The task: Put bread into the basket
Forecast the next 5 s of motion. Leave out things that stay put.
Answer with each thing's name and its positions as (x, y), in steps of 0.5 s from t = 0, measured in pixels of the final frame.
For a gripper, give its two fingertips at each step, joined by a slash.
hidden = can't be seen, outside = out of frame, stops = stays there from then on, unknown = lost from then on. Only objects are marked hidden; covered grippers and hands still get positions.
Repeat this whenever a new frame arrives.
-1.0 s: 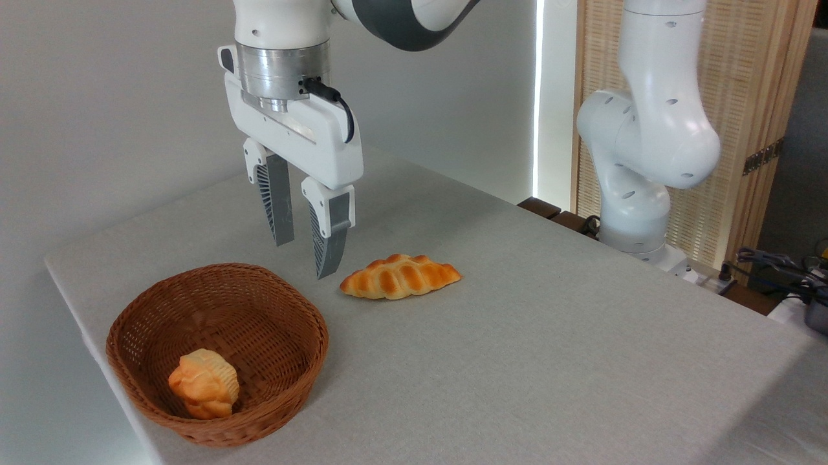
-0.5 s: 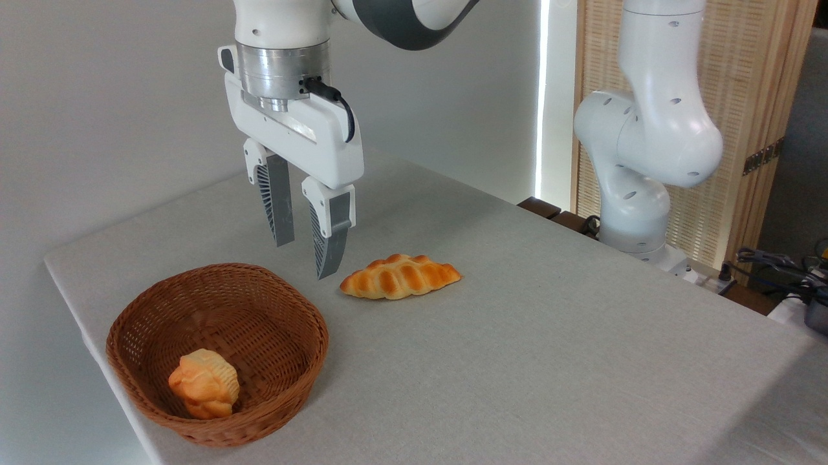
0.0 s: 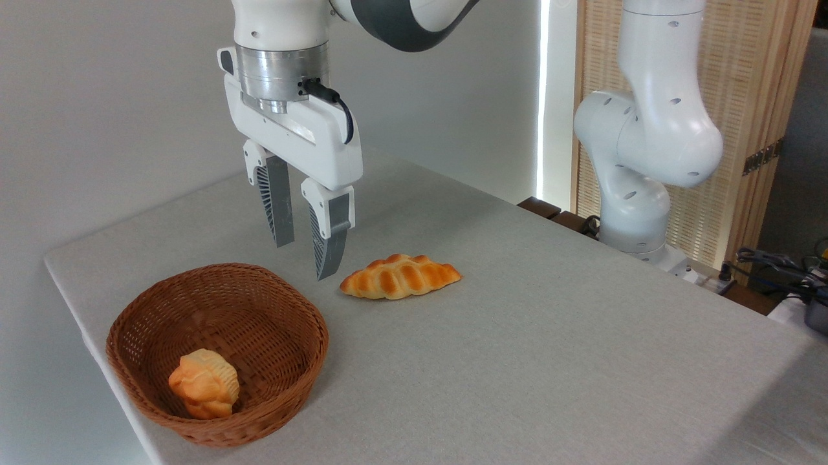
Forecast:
long braided bread: (400, 278) (400, 278) (400, 278) (400, 278) (400, 278) (400, 278) (400, 278) (399, 277) (395, 273) (363, 260) (284, 270)
robot gripper: (285, 244)/(326, 276) (285, 246)/(326, 278) (288, 250)/(329, 282) (299, 252)/(337, 283) (310, 254)/(345, 284) (335, 254)/(363, 284) (362, 266)/(380, 297) (367, 270)/(381, 298) (363, 265)/(376, 289) (335, 253)/(346, 273) (256, 261)/(275, 284)

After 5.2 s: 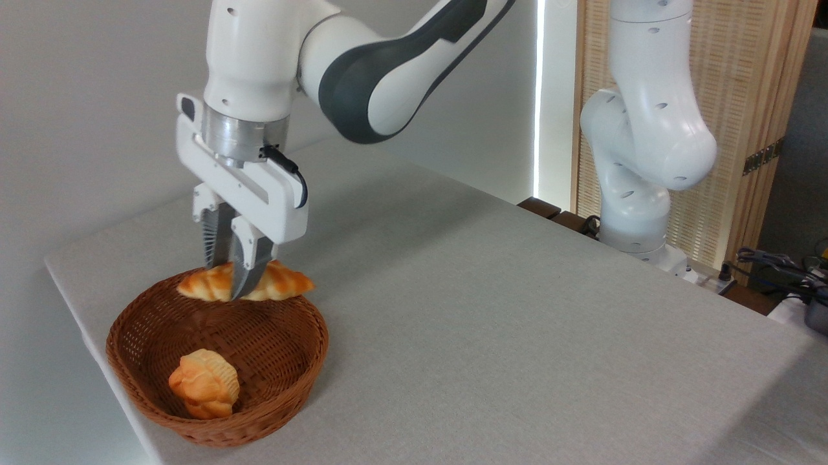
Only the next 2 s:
long braided bread: (245, 283) (239, 324) stops
robot gripper: (215, 271)/(241, 297) (180, 283)/(232, 316) (195, 283)/(246, 316) (259, 260)/(305, 291) (299, 236)/(343, 269)

